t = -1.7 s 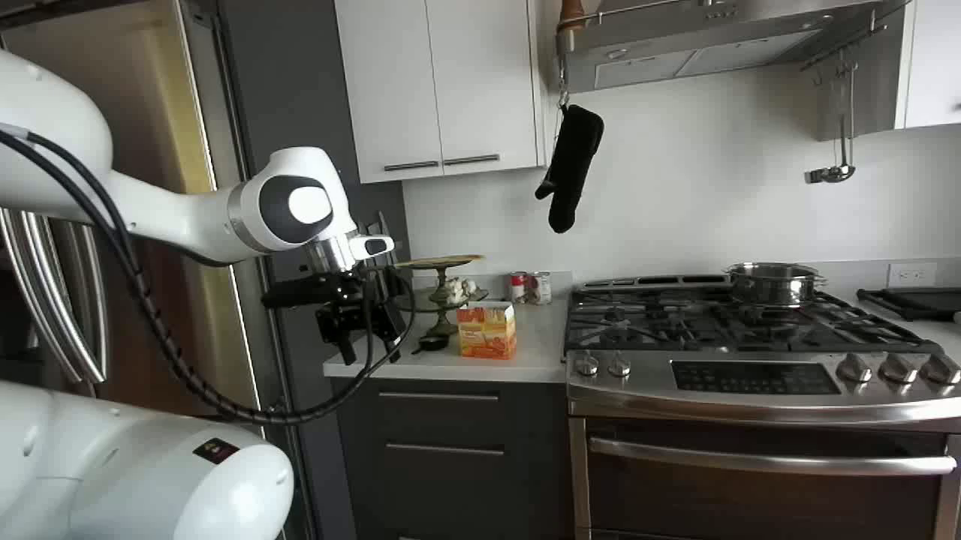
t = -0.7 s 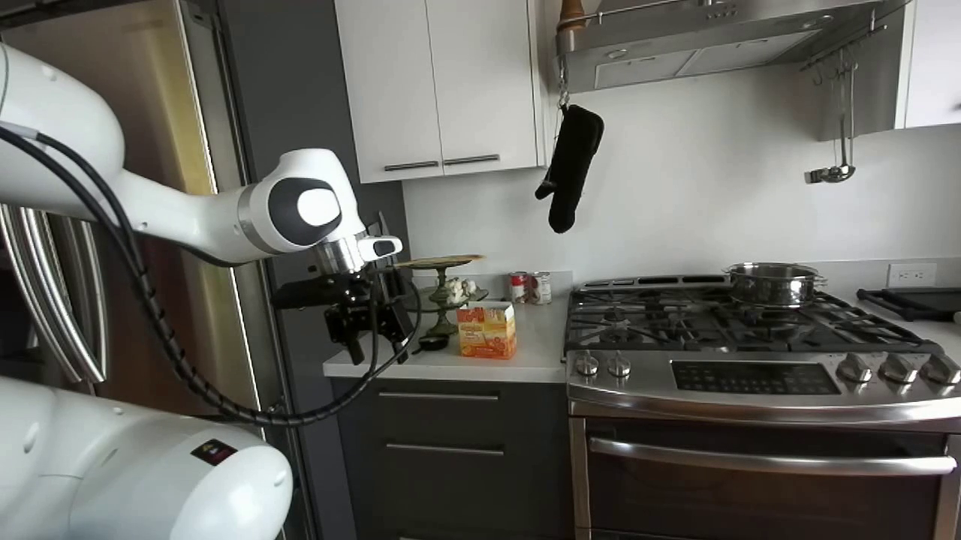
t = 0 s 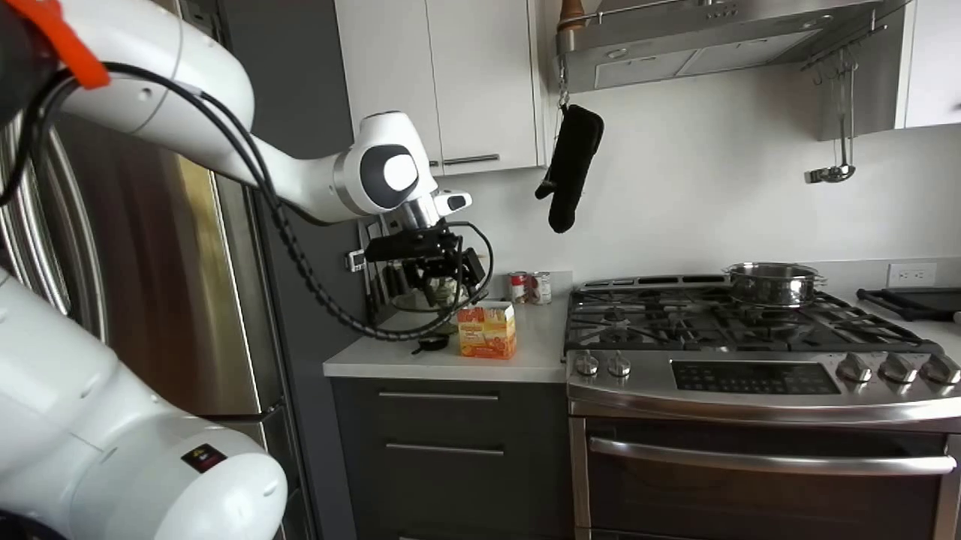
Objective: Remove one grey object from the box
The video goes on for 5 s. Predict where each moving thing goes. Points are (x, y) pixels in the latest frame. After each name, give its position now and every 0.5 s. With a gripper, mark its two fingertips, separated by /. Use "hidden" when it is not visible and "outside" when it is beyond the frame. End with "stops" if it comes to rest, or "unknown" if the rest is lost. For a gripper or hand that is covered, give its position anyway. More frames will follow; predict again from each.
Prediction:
gripper: (475, 304)/(436, 307) (496, 274)/(461, 277) (498, 274)/(465, 275) (499, 279)/(467, 279) (498, 280)/(466, 280) (503, 292)/(471, 293) (511, 302)/(480, 302) (508, 299)/(477, 300) (501, 306)/(482, 306) (495, 313)/(487, 313) (488, 311)/(488, 311)

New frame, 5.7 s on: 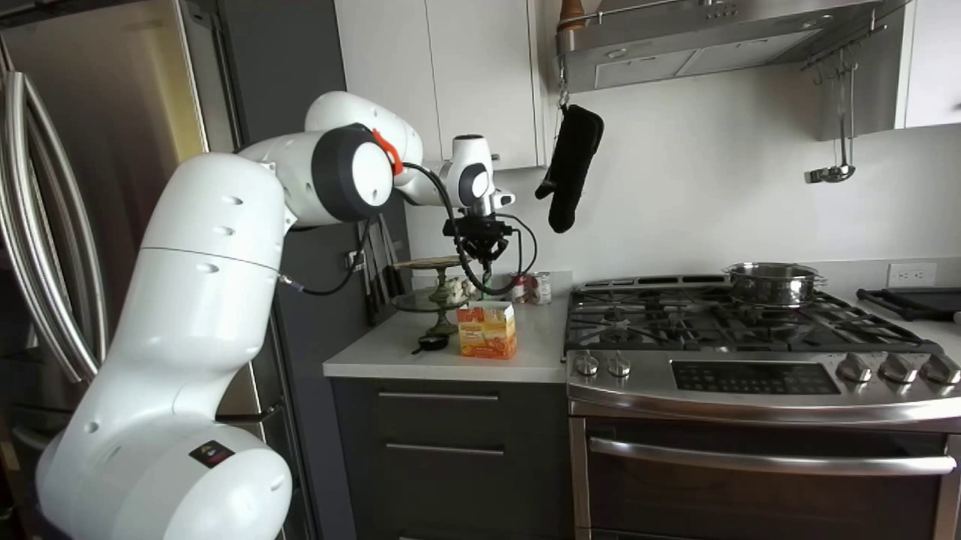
grey-green packet: (486, 278) (473, 260) (460, 243) (447, 227) (441, 238) (436, 248) (435, 256) stops
gripper: (489, 272)/(488, 272) (471, 230)/(470, 230) (463, 223)/(463, 223) (453, 216)/(453, 215) (436, 224)/(436, 224) (437, 239)/(436, 239) (440, 244)/(440, 244) (442, 253)/(440, 252) (462, 249)/(444, 239) (451, 231)/(421, 225) (448, 223)/(417, 225)

